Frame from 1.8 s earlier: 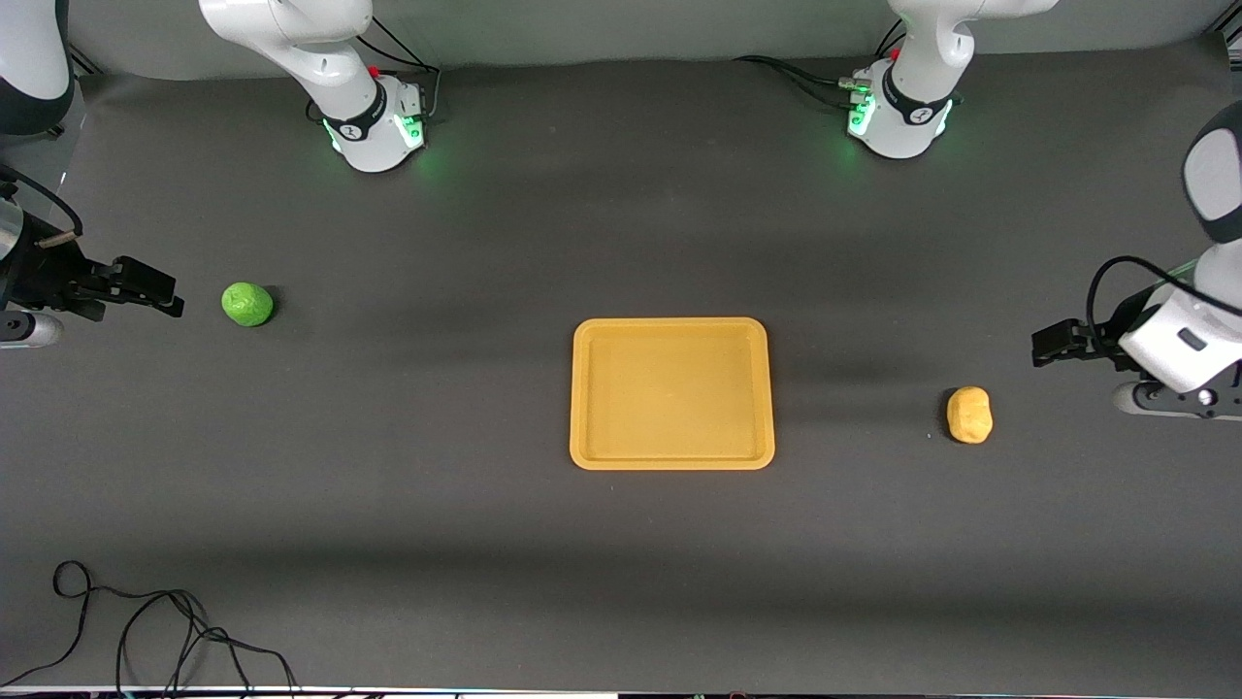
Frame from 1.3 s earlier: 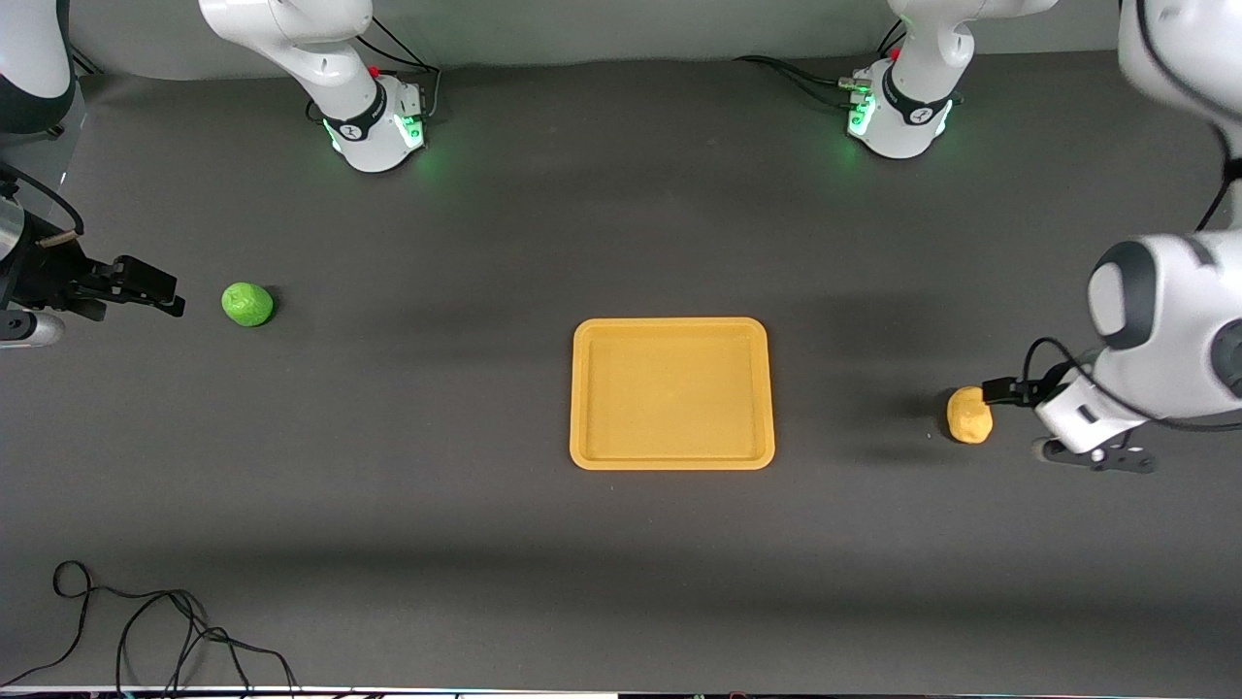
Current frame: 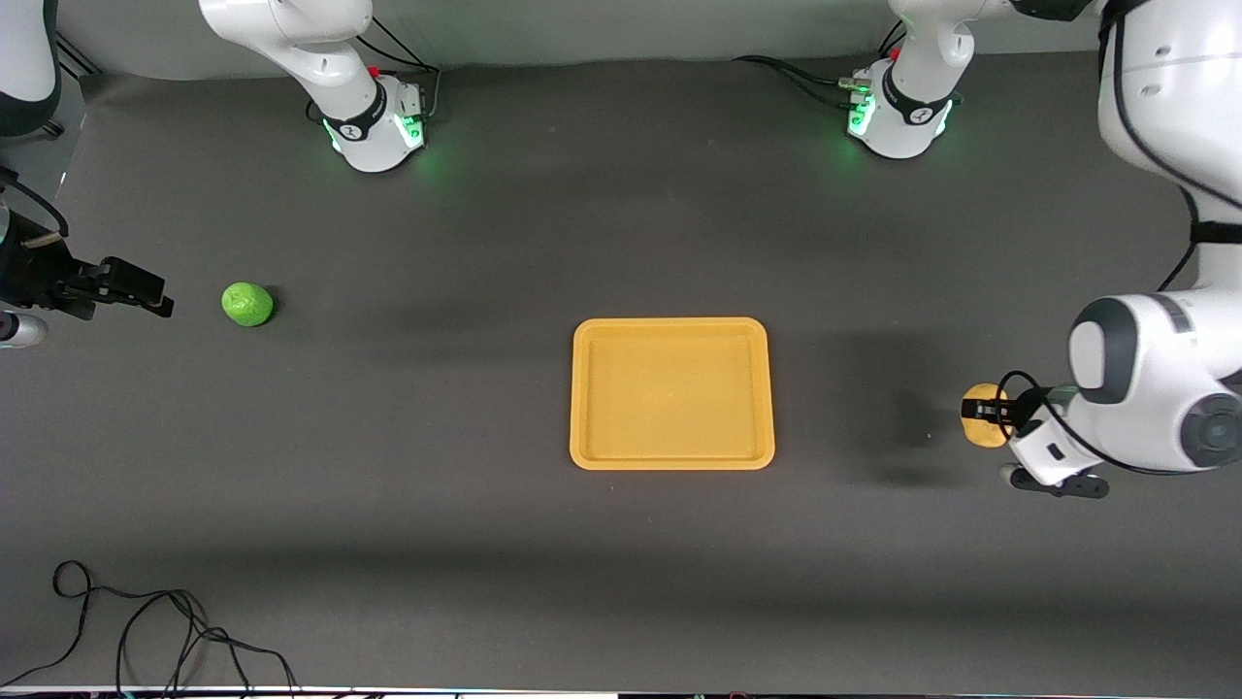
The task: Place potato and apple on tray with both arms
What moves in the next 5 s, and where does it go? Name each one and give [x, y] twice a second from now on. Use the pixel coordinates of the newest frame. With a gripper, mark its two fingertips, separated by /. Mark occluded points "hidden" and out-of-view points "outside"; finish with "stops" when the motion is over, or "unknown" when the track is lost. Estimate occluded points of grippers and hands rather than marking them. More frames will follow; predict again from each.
yellow potato: [986, 415] [922, 414] hidden hidden hidden hidden [743, 406] stops
green apple: [246, 303] [246, 303] [246, 303] [246, 303] [246, 303] [246, 303] [246, 303] [240, 306] [223, 314] [207, 323] [134, 332]
robot's left gripper: [965, 408]/[999, 412] [826, 406]/[862, 404] [733, 389]/[766, 389] [730, 397]/[762, 396] [724, 398]/[768, 397] [771, 434]/[826, 428] [918, 413]/[984, 409] [973, 383]/[1047, 387] [1014, 371]/[1088, 374] [1032, 366]/[1108, 369] [1030, 367]/[1106, 372]
robot's right gripper: [95, 312]/[167, 310] [71, 310]/[143, 310] [49, 295]/[119, 292] [36, 236]/[98, 232] [67, 223]/[127, 217] [140, 274]/[193, 270] [186, 298]/[235, 297] [208, 299]/[254, 300] [217, 301]/[260, 301] [203, 319]/[239, 316] [74, 327]/[122, 318]

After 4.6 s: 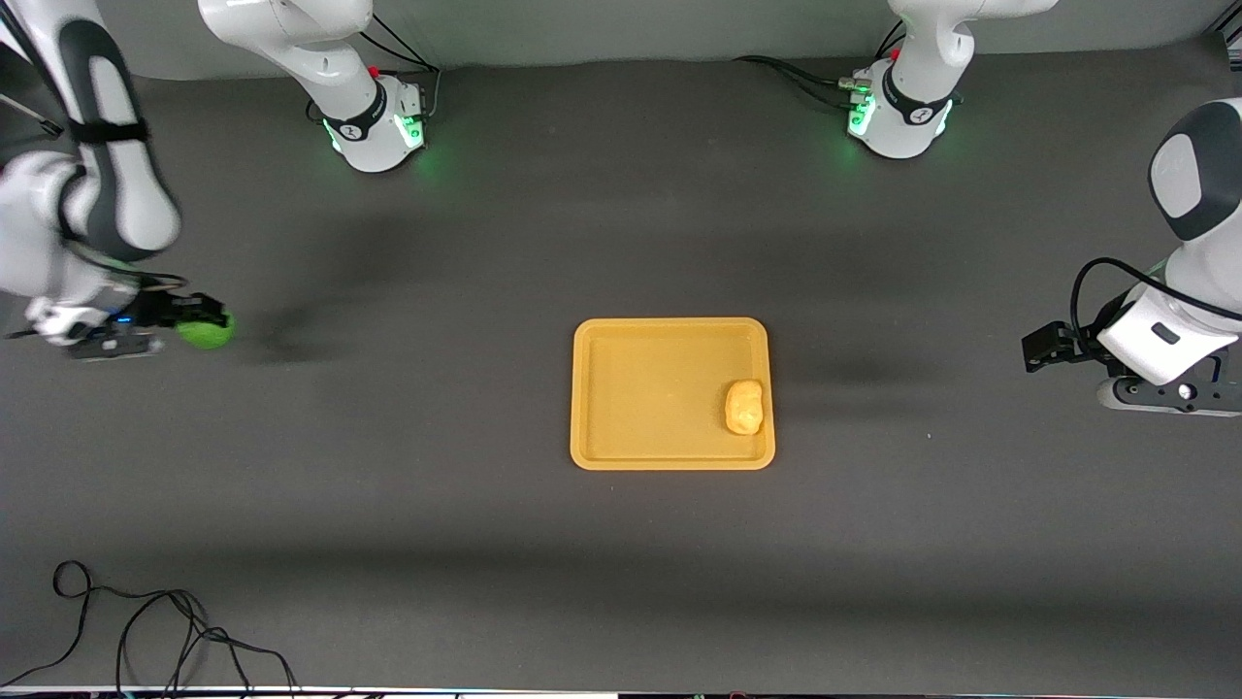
green apple: [204, 324] [150, 340] [317, 376] [563, 373] [666, 356] [664, 389] [660, 402] stops
robot's left gripper: [1032, 365]/[1107, 369] [1031, 367]/[1108, 372] [1043, 341]/[1124, 347] [1044, 321]/[1124, 326] [1077, 326]/[1157, 332] [1084, 326]/[1167, 335] [1085, 334]/[1166, 343] [1093, 335]/[1177, 344] [1084, 341]/[1166, 349] [1098, 350]/[1183, 357] [1109, 350]/[1194, 356]
robot's right gripper: [184, 325]/[221, 321] [75, 335]/[127, 324] [286, 394]/[340, 387] [566, 364]/[613, 368] [646, 365]/[688, 366] [641, 393]/[680, 394] [633, 400]/[681, 403] [623, 367]/[683, 370] [446, 341]/[518, 344] [248, 316]/[320, 316] [124, 318]/[189, 323]

